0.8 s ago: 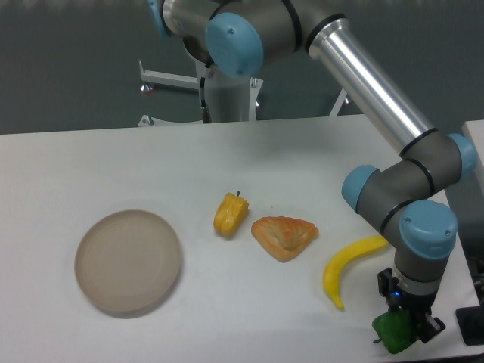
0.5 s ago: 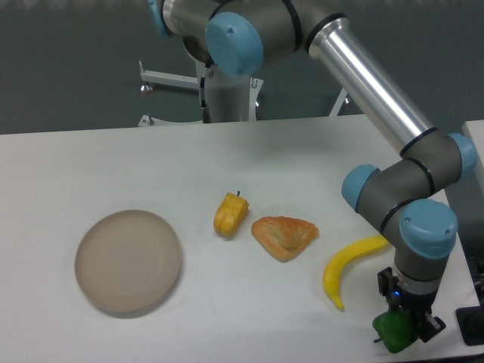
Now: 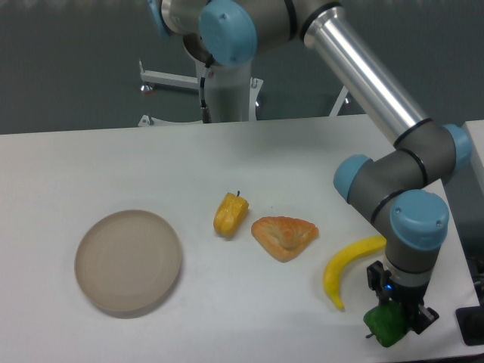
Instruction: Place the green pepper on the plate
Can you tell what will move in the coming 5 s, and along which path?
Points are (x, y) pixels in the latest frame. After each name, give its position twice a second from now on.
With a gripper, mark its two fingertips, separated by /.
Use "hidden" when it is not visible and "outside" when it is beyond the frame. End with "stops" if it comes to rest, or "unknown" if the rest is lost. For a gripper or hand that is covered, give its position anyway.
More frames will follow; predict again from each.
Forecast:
green bell pepper: (388, 323) (337, 298) (286, 273) (225, 255) (161, 258) (136, 253) (120, 250) (121, 253) (124, 254) stops
gripper: (407, 329)/(391, 313) (379, 281)/(360, 270) (329, 253)/(308, 245) (238, 250)/(218, 243) (174, 255)/(156, 249) (150, 251)/(134, 244) (131, 252)/(119, 241) (132, 256)/(120, 244) (134, 258)/(121, 245) (154, 261)/(123, 235) (247, 258)/(209, 238)

